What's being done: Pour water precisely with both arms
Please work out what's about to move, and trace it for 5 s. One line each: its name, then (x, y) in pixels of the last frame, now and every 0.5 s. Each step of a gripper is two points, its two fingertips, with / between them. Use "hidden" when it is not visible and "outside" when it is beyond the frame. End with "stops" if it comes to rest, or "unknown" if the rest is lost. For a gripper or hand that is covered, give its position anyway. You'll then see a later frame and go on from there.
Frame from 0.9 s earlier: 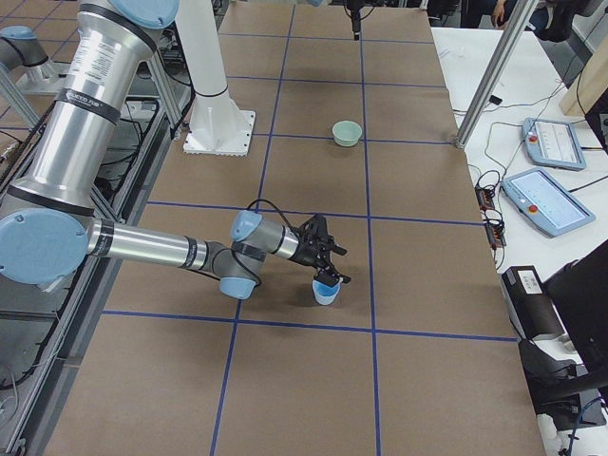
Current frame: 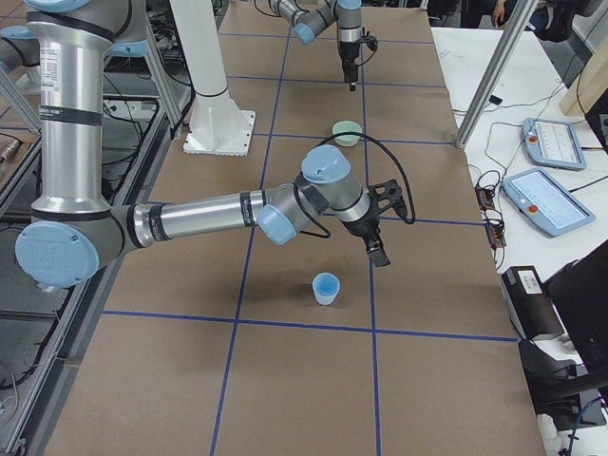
light green bowl: (347, 133) (347, 133) (349, 131) (351, 129) (353, 126) (356, 88) (354, 57) (343, 48) (339, 46) stops
robot's left gripper: (346, 84)/(351, 92) (346, 111)/(351, 120) (341, 120)/(346, 129) (342, 126)/(344, 130) (347, 123)/(347, 124) (357, 86)/(357, 87) (353, 48)/(353, 48) (341, 41)/(341, 41) (338, 44)/(338, 44) stops
robot's right gripper: (378, 234)/(387, 263) (371, 239)/(381, 268) (370, 239)/(380, 269) (370, 239)/(380, 268) (370, 240)/(380, 269) (366, 240)/(375, 270) (363, 241)/(372, 271) (358, 243)/(366, 274) (351, 252)/(360, 282) (341, 264)/(351, 295) (339, 269)/(348, 300)

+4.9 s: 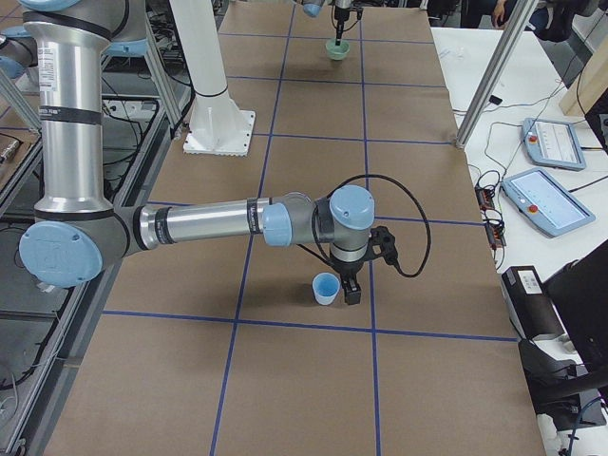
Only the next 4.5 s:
robot's left gripper: (336, 45)/(336, 45) (335, 45)/(335, 47) (338, 39)/(337, 45) (347, 20)/(344, 28) outside outside outside stops
robot's right gripper: (339, 268)/(349, 299) (337, 271)/(346, 302) (334, 275)/(343, 306) (331, 280)/(338, 311) (335, 273)/(340, 305) (336, 267)/(341, 299) (336, 266)/(339, 298) (334, 265)/(336, 297) (333, 263)/(334, 295) (332, 269)/(332, 302)

